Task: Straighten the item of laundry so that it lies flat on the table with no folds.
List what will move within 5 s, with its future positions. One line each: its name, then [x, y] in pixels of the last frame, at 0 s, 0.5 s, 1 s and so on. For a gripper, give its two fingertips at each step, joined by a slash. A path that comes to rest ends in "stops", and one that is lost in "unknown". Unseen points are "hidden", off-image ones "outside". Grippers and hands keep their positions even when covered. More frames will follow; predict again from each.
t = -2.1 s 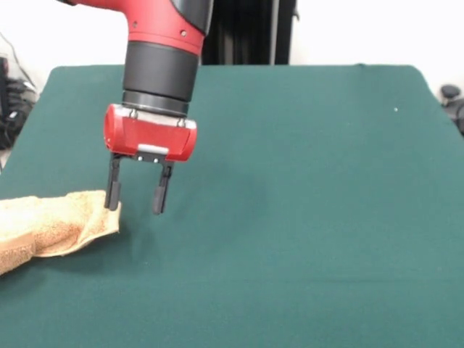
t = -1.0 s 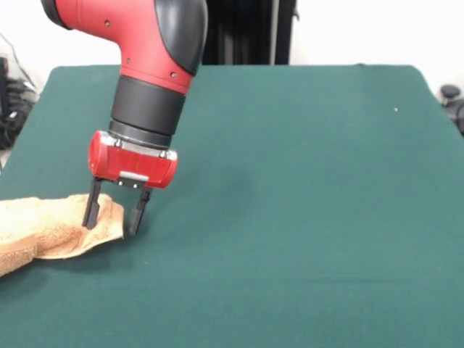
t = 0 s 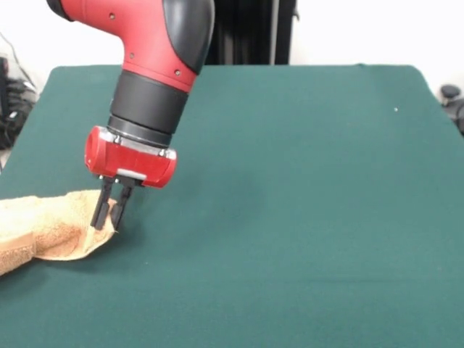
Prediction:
orange towel: [40, 228] [38, 228] [36, 226] [34, 222] [42, 219] [78, 225] [149, 218] [205, 237] [202, 238] [203, 229] [230, 197]
gripper: [107, 230]/[107, 230] [98, 227]/[98, 227] [97, 225]/[97, 225] [102, 213]/[102, 213] [131, 195]/[131, 195] [200, 175]/[200, 175] [294, 135]/[294, 135] [315, 132]/[315, 132] [294, 135]/[294, 135] [272, 105]/[272, 105] [325, 52]/[325, 52]

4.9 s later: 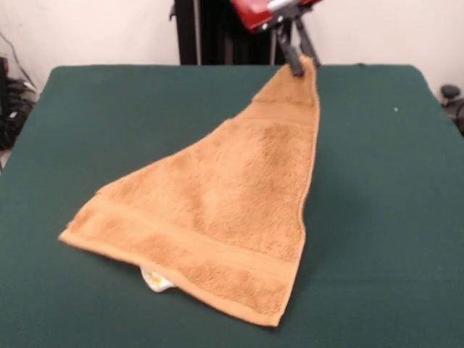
orange towel: [220, 203] [271, 174] [308, 161] [339, 155] [361, 167] [362, 178] [364, 186] [366, 188] [364, 187] [360, 186] [351, 186]
gripper: [316, 64]/[316, 64] [349, 13]/[349, 13] outside outside [445, 14]/[445, 14] [416, 62]/[416, 62] [399, 88]/[399, 88] [399, 102]/[399, 102] [386, 107]/[386, 107] [342, 110]/[342, 110] [303, 117]/[303, 117]

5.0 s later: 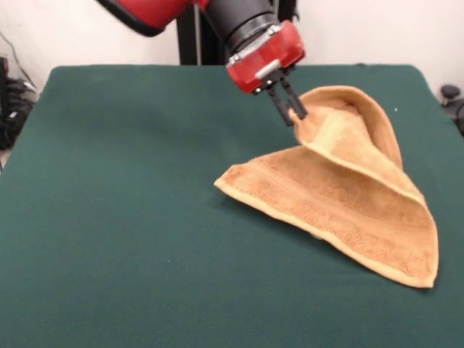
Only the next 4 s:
orange towel: [351, 186] [336, 183] [315, 178] [295, 181] [257, 186] [213, 186] [162, 186] [118, 192] [87, 199]
gripper: [303, 117]/[303, 117] [273, 122]/[273, 122] [244, 124]/[244, 124] [215, 134]/[215, 134] [166, 153]/[166, 153] [100, 173]/[100, 173] [47, 189]/[47, 189] outside outside

